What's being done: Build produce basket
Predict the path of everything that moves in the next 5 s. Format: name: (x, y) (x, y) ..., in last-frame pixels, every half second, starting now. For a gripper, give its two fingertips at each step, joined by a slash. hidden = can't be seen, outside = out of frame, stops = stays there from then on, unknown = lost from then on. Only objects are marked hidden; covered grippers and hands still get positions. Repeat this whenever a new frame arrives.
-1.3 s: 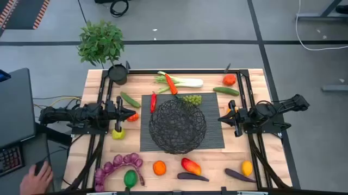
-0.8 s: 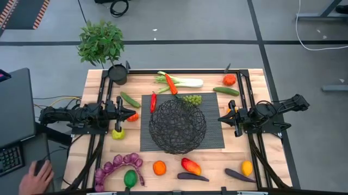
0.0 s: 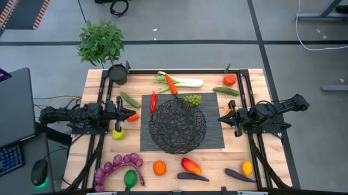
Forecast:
robot's left gripper: (136, 112)/(136, 113) (136, 112)/(136, 113) (133, 102)/(133, 103) (142, 92)/(143, 93) (155, 67)/(155, 68) (148, 69)/(149, 70) (137, 79)/(143, 83) (143, 85)/(151, 89) (146, 86)/(155, 90) (148, 89)/(157, 93) (148, 88)/(158, 92)
robot's right gripper: (218, 120)/(218, 119) (218, 120)/(218, 119) (218, 120)/(218, 119) (218, 120)/(218, 119) (218, 118)/(218, 117) (225, 89)/(225, 89) (219, 71)/(220, 71) (211, 58)/(212, 58) (208, 60)/(208, 60) (198, 68)/(199, 67) (198, 75)/(203, 74)

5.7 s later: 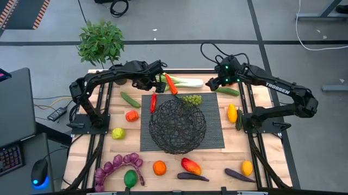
red chili pepper: (153, 102) (153, 102) (153, 102) (153, 102) (153, 102) (152, 101) (149, 94) (161, 101) (169, 114) (172, 121) (173, 121)
robot's left gripper: (149, 89)/(159, 91) (148, 92)/(159, 94) (150, 94)/(160, 97) (151, 96)/(161, 99) (150, 100)/(159, 103) (151, 101)/(154, 102) (149, 93)/(152, 94) (164, 94)/(167, 95) (166, 106)/(171, 109) (156, 117)/(164, 124) (143, 142)/(144, 153)
robot's right gripper: (206, 84)/(212, 81) (207, 88)/(214, 85) (210, 89)/(217, 85) (211, 94)/(218, 90) (211, 100)/(219, 95) (211, 100)/(219, 96) (212, 101)/(220, 96) (212, 101)/(220, 96) (213, 105)/(220, 100) (216, 110)/(222, 104) (217, 115)/(223, 110)

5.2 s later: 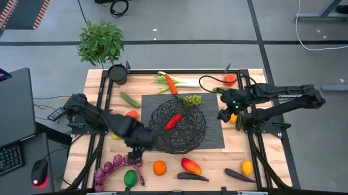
robot's left gripper: (137, 143)/(137, 156) (127, 160)/(126, 172) (128, 158)/(129, 170) (131, 160)/(130, 171) (132, 164)/(132, 174) (131, 162)/(131, 170) (129, 160)/(129, 165) (128, 162)/(128, 162) (123, 161)/(123, 161) (115, 161)/(118, 167) (115, 161)/(120, 170)
robot's right gripper: (217, 119)/(224, 113) (218, 126)/(226, 122) (216, 128)/(223, 123) (212, 126)/(218, 121) (211, 124)/(217, 119) stops

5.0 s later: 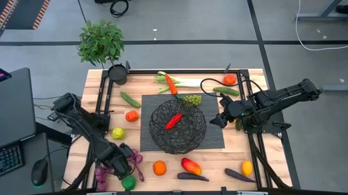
string of purple onions: (117, 168) (115, 166) (115, 163) (122, 155) (139, 140) (157, 124) (167, 116) (175, 123) stops
robot's left gripper: (115, 161)/(120, 170) (113, 160)/(118, 167) (113, 161)/(114, 162) (113, 147)/(114, 149) (138, 131)/(139, 133) (162, 116)/(164, 117) (165, 114)/(166, 116) (163, 109)/(167, 114) (149, 121)/(153, 126) (135, 148)/(138, 156) (129, 167)/(131, 182)

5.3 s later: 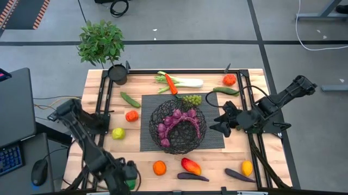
robot's left gripper: (126, 178)/outside (126, 176)/(122, 194) (130, 174)/(122, 192) (131, 173)/(125, 189) (130, 172)/(122, 188) (131, 171)/(126, 184) (134, 167)/(131, 178) (162, 142)/(161, 154) (180, 115)/(181, 128) (184, 107)/(187, 120) (183, 108)/(183, 121)
robot's right gripper: (210, 127)/(214, 121) (212, 129)/(216, 122) (215, 134)/(218, 126) (217, 137)/(220, 130) (217, 138)/(220, 130) (218, 139)/(221, 131) (219, 141)/(222, 135) (218, 140)/(221, 134) (217, 138)/(221, 134) (217, 137)/(222, 134) (216, 141)/(222, 138)

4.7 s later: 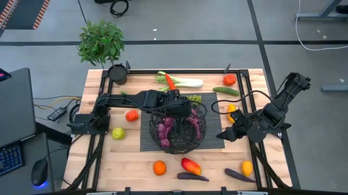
green avocado: hidden hidden (184, 120) (184, 116) (188, 116) (190, 116) (193, 115) (195, 115) (196, 114) (187, 117) (188, 128)
robot's left gripper: (184, 106)/(185, 119) (182, 108)/(183, 121) (183, 114)/(183, 128) (183, 112)/(184, 125) (185, 112)/(188, 125) (191, 111)/(195, 123) (191, 111)/(195, 123) (197, 109)/(201, 122) (199, 109)/(204, 121) (184, 111)/(191, 122) (179, 111)/(188, 123)
robot's right gripper: (217, 137)/(222, 134) (216, 142)/(222, 138) (217, 144)/(222, 139) (210, 133)/(214, 129) (203, 121)/(208, 119) (203, 121)/(207, 119) (203, 122)/(207, 120) (204, 130)/(208, 127) (206, 136)/(210, 133) stops

